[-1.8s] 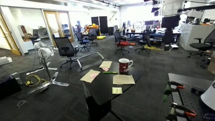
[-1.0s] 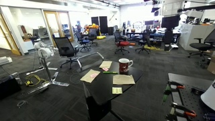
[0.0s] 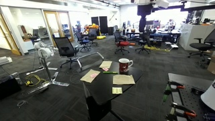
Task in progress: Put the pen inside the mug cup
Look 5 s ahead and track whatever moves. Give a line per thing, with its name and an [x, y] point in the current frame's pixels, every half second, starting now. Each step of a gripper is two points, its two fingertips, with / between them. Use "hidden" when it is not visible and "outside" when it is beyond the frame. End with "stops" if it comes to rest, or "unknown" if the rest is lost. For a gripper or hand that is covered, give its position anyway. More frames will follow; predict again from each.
gripper: [141, 32]/[140, 37] [127, 36]/[128, 41] [123, 44]/[125, 49] [123, 48]/[125, 53] [123, 48]/[125, 53] [120, 53]/[121, 58] [115, 56]/[115, 61] [113, 60]/[113, 65] [112, 64]/[112, 69] [111, 66]/[111, 71] [111, 68]/[110, 73]

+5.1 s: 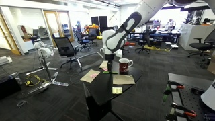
green pen: [110, 73] [110, 73] [110, 73] [110, 73] [109, 72] [110, 66] [112, 59] [114, 52] [114, 52] [114, 50] [114, 48]
gripper: [111, 68]/[110, 73] [111, 69]/[110, 74] [111, 71]/[110, 74] [110, 72]/[110, 73] [110, 72]/[110, 73] [109, 66]/[108, 67] [111, 56]/[111, 56] [113, 52]/[113, 53] [113, 52]/[113, 52] [113, 50]/[113, 51] [114, 47]/[113, 47]

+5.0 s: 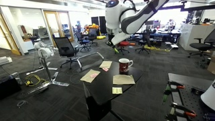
green pen: [114, 48] [117, 47] [121, 46] [122, 48] [124, 50] [125, 53] [125, 58] [125, 62] [124, 63] stops
gripper: [114, 47]/[113, 47] [117, 46]/[116, 46] [122, 45]/[121, 45] [127, 45]/[126, 45] [127, 49]/[126, 49] [125, 51]/[124, 51] [125, 53]/[124, 53] [125, 55]/[124, 56] [127, 56]/[123, 56] [128, 53]/[120, 54] [128, 42]/[119, 43]

